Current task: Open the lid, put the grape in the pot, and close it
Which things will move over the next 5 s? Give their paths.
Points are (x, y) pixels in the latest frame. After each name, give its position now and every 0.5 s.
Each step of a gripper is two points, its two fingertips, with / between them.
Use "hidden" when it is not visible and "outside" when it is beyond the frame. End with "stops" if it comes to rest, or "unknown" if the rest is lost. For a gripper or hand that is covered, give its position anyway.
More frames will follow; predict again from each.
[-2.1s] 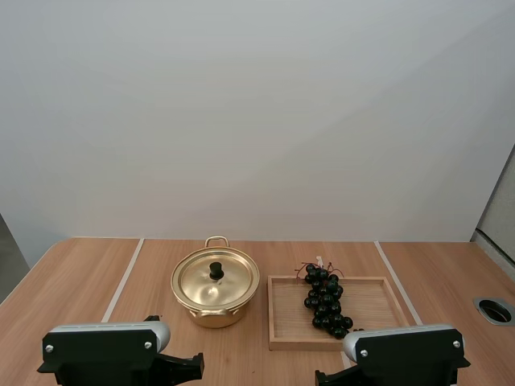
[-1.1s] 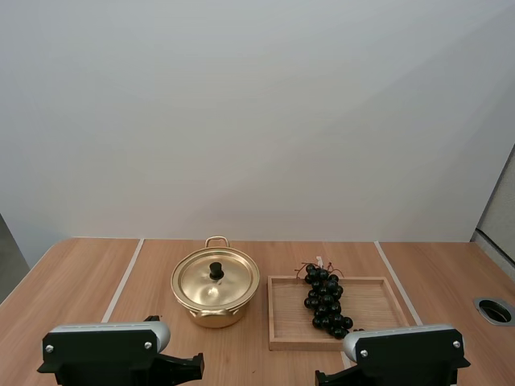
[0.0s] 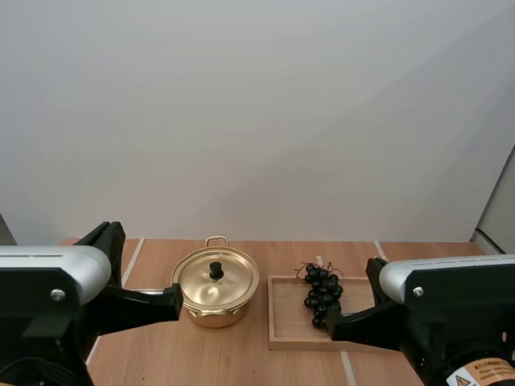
gold pot lid with black knob: (216, 278) (216, 278) (216, 278) (216, 278) (216, 278) (215, 278) (215, 278) (211, 242) (206, 197) (198, 160) (187, 137)
robot's left gripper: (114, 235)/(120, 234) (91, 254)/(158, 254) (140, 238)/(190, 254) (182, 240)/(215, 258) (195, 259)/(222, 276) (209, 251)/(234, 269) (212, 262)/(225, 272) (214, 254)/(224, 261) (207, 171)/(219, 181) (195, 142)/(211, 155) (178, 117)/(198, 133)
robot's right gripper: (367, 268)/(368, 268) (333, 278)/(389, 274) (304, 280)/(352, 271) (303, 275)/(346, 267) (306, 276)/(349, 267) (306, 276)/(349, 267) (306, 276)/(349, 267) (307, 274)/(349, 265) (304, 283)/(341, 277) (305, 295)/(339, 289) (314, 296)/(332, 293)

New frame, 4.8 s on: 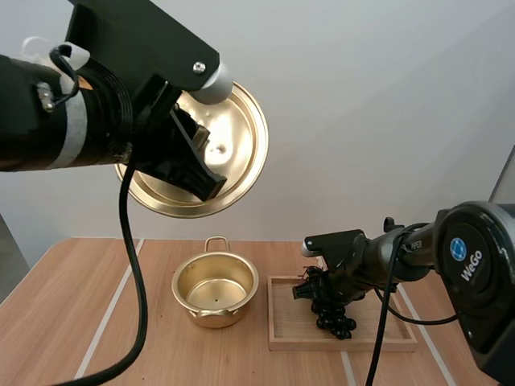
gold pot lid with black knob: (191, 145) (181, 125) (171, 96) (162, 61) (155, 40) (153, 41) (153, 42) (167, 91) (184, 152) (202, 213) (210, 251)
bunch of dark grapes: (329, 303) (330, 278) (302, 264) (255, 258) (225, 261) (219, 279) (219, 286) stops
robot's left gripper: (187, 127)/(204, 141) (174, 112)/(194, 129) (151, 46)/(179, 64) outside/(168, 17) (127, 1)/(161, 19) (127, 2)/(161, 20) (128, 2)/(161, 20) (122, 16)/(153, 34) (157, 78)/(177, 90) (199, 191)/(211, 199) (211, 241)/(220, 247)
robot's right gripper: (308, 298)/(337, 292) (315, 284)/(332, 280) (306, 225)/(323, 221) (224, 229)/(240, 221) (212, 267)/(226, 259) (211, 283)/(224, 275) (200, 270)/(226, 257) (230, 239)/(239, 233) (297, 258)/(297, 258) (341, 281)/(341, 281) (345, 286)/(345, 286)

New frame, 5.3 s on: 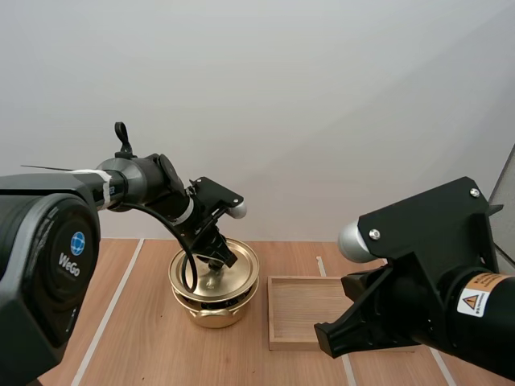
robot's left gripper: (214, 255)/(223, 261) (213, 258)/(222, 265) (213, 262)/(222, 269) (214, 263)/(223, 270) (213, 251)/(238, 269) (185, 220)/(215, 248) (180, 215)/(180, 215) (155, 236)/(156, 236) (144, 257)/(144, 257) (146, 267)/(146, 267) (155, 301)/(155, 301)
robot's right gripper: (346, 285)/(346, 285) (346, 285)/(346, 285) (344, 285)/(345, 285) (343, 286)/(344, 285) (343, 286)/(344, 285) (345, 279)/(345, 279) (358, 260)/(358, 260) (372, 264)/(372, 264) (374, 275)/(375, 275) (373, 276)/(373, 276) (364, 318)/(364, 318)

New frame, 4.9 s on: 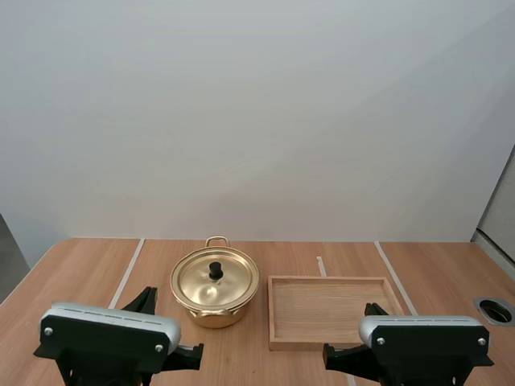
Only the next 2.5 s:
robot's left gripper: (153, 297)/(153, 297) (160, 318)/(160, 318) stops
robot's right gripper: (366, 311)/(366, 311) (359, 334)/(359, 334) stops

